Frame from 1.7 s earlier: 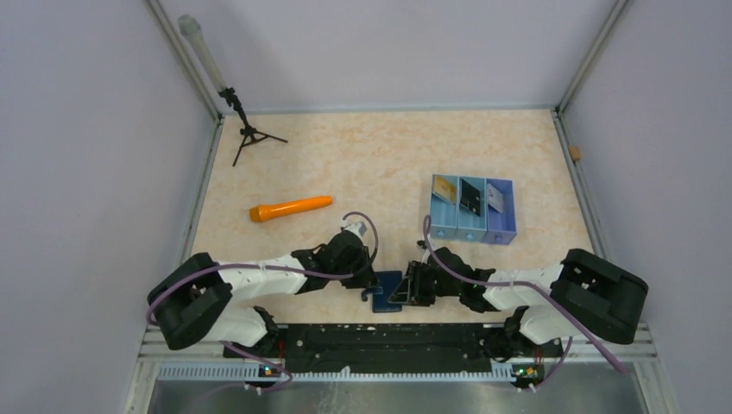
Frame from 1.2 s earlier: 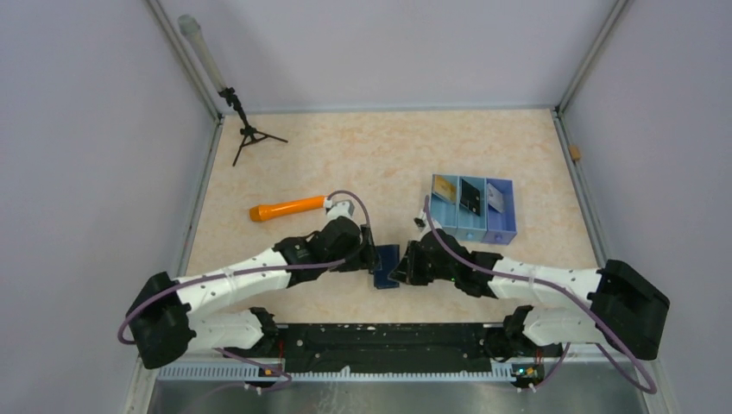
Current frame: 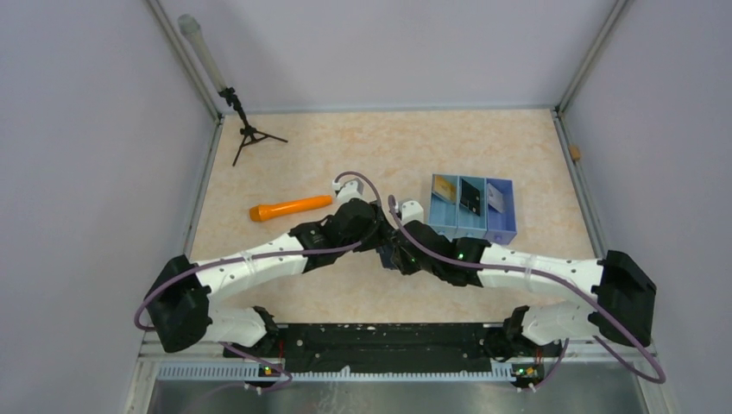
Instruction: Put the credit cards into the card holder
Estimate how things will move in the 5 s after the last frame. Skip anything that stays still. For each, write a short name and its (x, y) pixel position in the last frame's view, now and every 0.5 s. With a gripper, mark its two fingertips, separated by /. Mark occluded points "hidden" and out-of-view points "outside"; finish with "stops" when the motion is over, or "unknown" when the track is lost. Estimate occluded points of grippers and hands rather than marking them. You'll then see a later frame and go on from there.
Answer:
robot's left gripper: (376, 238)/(395, 232) (388, 235)/(388, 235) (376, 237)/(376, 237) (369, 224)/(369, 224) (372, 226)/(376, 227) (378, 231)/(387, 232) (382, 233)/(383, 233) (377, 227)/(378, 227) (381, 228)/(382, 228) (386, 233)/(388, 234) (380, 235)/(382, 235)
robot's right gripper: (395, 257)/(395, 257) (393, 260)/(403, 256) (392, 243)/(419, 233) (397, 252)/(411, 242) (396, 250)/(396, 250) (395, 250)/(395, 250) (394, 251)/(397, 248) (394, 258)/(399, 250) (389, 254)/(389, 253) (388, 253)/(388, 252) (394, 245)/(403, 235)

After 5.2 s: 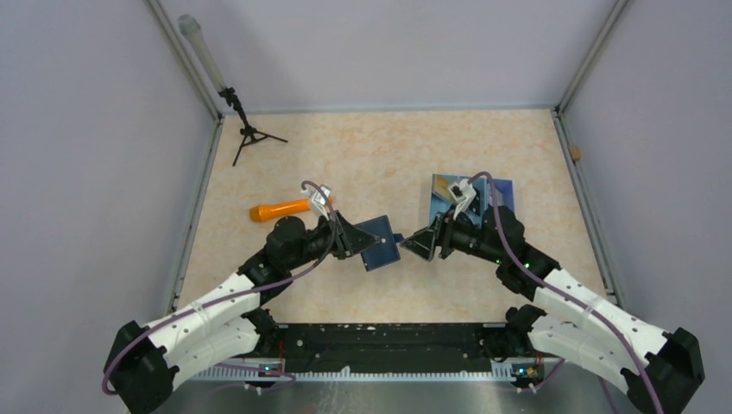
dark blue card holder: (377, 242) (377, 244) (377, 245) (377, 246) (376, 248) (376, 248) (376, 248) (376, 248) (376, 249) (375, 257) (371, 267)
robot's left gripper: (378, 238)/(380, 238) (378, 240)/(380, 239) (378, 240)/(380, 240) (378, 241)/(380, 241) (376, 243)/(378, 242) (376, 244)/(378, 243) (375, 244)/(378, 243) (375, 245)/(378, 244) (376, 246)/(378, 245) (377, 250)/(379, 249) (366, 273)/(370, 273)
robot's right gripper: (401, 241)/(413, 234) (401, 242)/(409, 237) (404, 240)/(406, 239) (405, 236)/(405, 236) (399, 240)/(409, 234) (399, 245)/(402, 243) (397, 243)/(397, 243) (389, 245)/(389, 245) (386, 247)/(386, 247) (383, 247)/(383, 247) (390, 270)/(400, 267)

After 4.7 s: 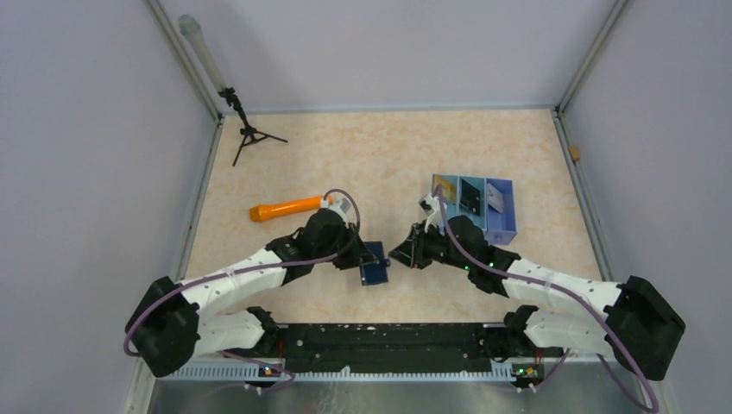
dark blue card holder: (373, 263) (370, 270) (367, 277) (367, 277) (367, 275) (365, 277) stops
robot's left gripper: (372, 260)/(375, 260) (365, 273)/(369, 273) (366, 273)/(369, 273) (365, 273)/(369, 273) (365, 271)/(368, 271) (364, 272)/(368, 271) (364, 273)/(367, 273) (363, 275)/(368, 275) (357, 273)/(373, 271) (359, 274)/(362, 273) (356, 274)/(358, 274)
robot's right gripper: (389, 253)/(392, 251) (385, 274)/(396, 272) (382, 274)/(387, 274) (382, 275)/(382, 275) (385, 274)/(385, 274) (377, 277)/(377, 277) (375, 278)/(375, 278) (377, 278)/(377, 278) (382, 279)/(382, 279) (381, 278)/(381, 278) (375, 279)/(375, 279)

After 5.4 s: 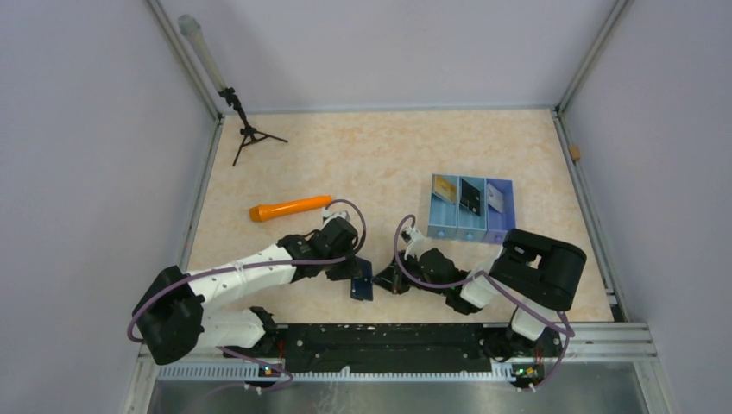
dark blue card holder: (361, 279) (361, 279) (361, 279) (363, 275) (364, 270) (366, 269) (377, 261) (387, 253) (394, 246) stops
robot's left gripper: (356, 274)/(358, 274) (356, 274)/(358, 274) (358, 274)/(360, 274) (358, 274)/(360, 274) (360, 264)/(361, 264) (358, 264)/(360, 264) (382, 244)/(383, 245) (388, 245)/(389, 245) (386, 246)/(395, 253) (391, 252)/(396, 255) (393, 255)/(394, 255)
robot's right gripper: (371, 279)/(371, 279) (371, 279)/(371, 279) (370, 278)/(370, 278) (362, 273)/(362, 273) (381, 268)/(390, 266) (378, 272)/(396, 267) (398, 237)/(412, 227) (394, 235)/(402, 227) (398, 229)/(399, 228) (398, 229)/(399, 228) (399, 220)/(412, 217)

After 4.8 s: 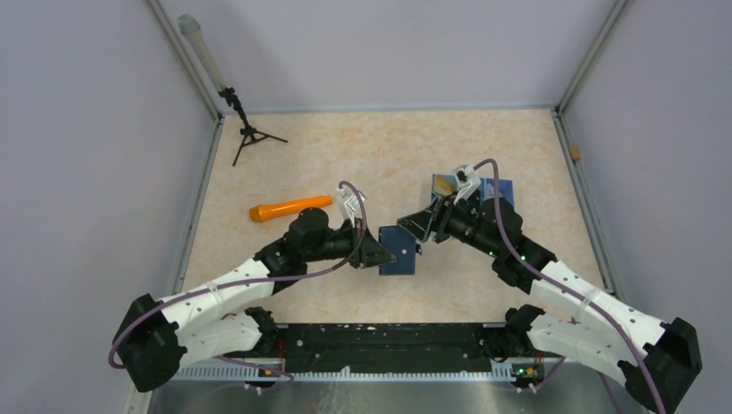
dark blue card holder: (397, 250) (394, 247) (392, 244) (390, 248) (390, 251) (386, 258) (381, 264) stops
robot's left gripper: (394, 256)/(395, 256) (391, 250)/(392, 250) (390, 249)/(391, 249) (389, 252)/(392, 251) (391, 254)/(394, 253) (385, 261)/(388, 261) (381, 269)/(385, 270) (381, 270)/(384, 270) stops
robot's right gripper: (399, 219)/(410, 216) (390, 225)/(405, 222) (392, 226)/(406, 224) (388, 228)/(400, 227) (378, 228)/(389, 226) (388, 226)/(406, 219) (395, 253)/(406, 244) (396, 258)/(400, 255) (395, 258)/(399, 255) (395, 260)/(395, 260) (388, 263)/(388, 263)

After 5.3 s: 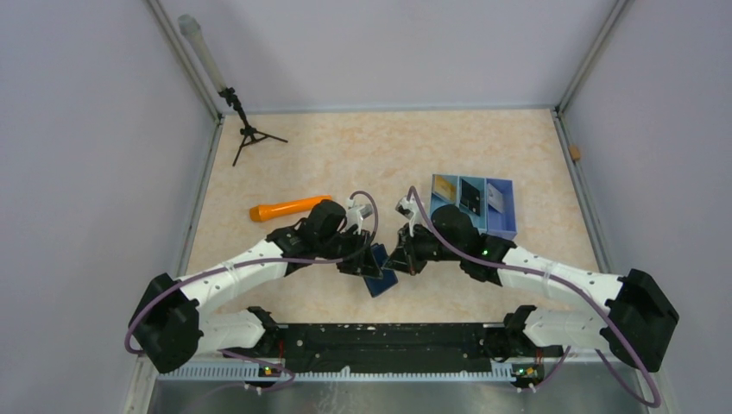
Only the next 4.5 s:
dark blue card holder: (377, 270) (377, 270) (377, 268) (375, 268) (373, 268) (370, 271) (368, 272) (371, 264) (375, 253) (371, 252)
robot's left gripper: (378, 275)/(382, 276) (378, 274)/(381, 275) (377, 272)/(380, 273) (376, 272)/(380, 273) (375, 274)/(378, 274) (372, 277)/(376, 277) (370, 277)/(373, 277) (371, 275)/(375, 275) (360, 255)/(376, 254) (307, 220)/(335, 213)
robot's right gripper: (383, 264)/(383, 264) (382, 264)/(382, 264) (383, 265)/(383, 265) (380, 265)/(380, 265) (379, 266)/(379, 266) (375, 270)/(375, 270) (372, 270)/(372, 270) (380, 266)/(391, 258) (417, 236)/(439, 232) (449, 214)/(477, 215)

